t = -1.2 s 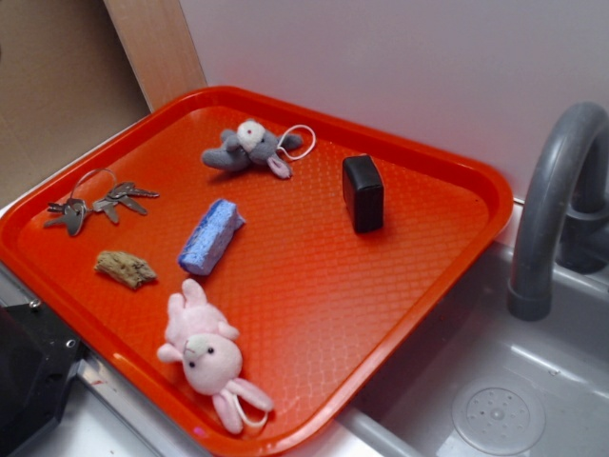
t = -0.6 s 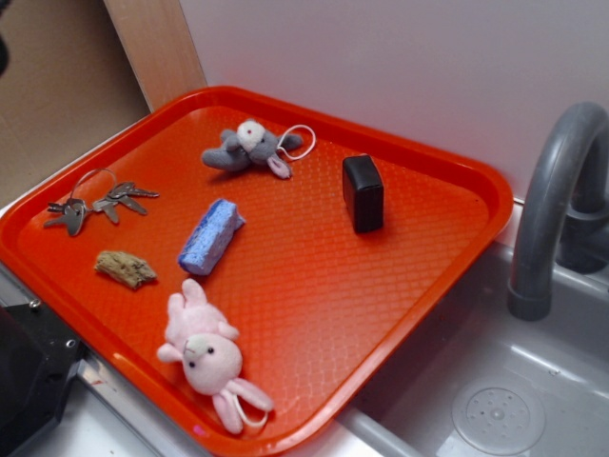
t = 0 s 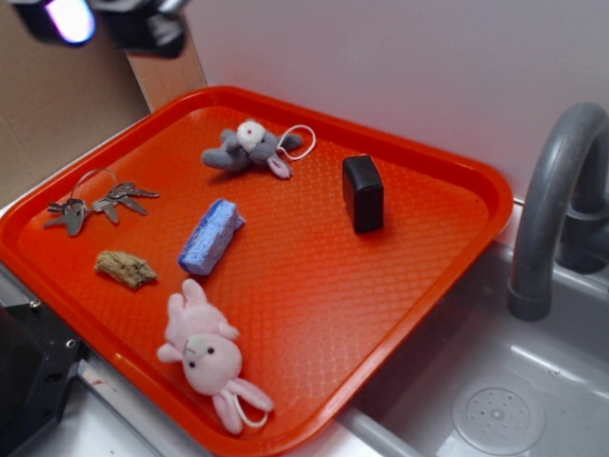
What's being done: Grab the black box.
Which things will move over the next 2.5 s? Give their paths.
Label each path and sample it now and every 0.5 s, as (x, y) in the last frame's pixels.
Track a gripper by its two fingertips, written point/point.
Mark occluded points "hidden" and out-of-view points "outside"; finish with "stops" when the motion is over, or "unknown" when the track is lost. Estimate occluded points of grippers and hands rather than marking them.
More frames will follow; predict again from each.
robot's right gripper: (122, 35)/(194, 39) (260, 64)/(351, 55) (311, 113)/(395, 99) (332, 140)/(409, 126) (344, 185)/(418, 174) (344, 205)/(401, 203)

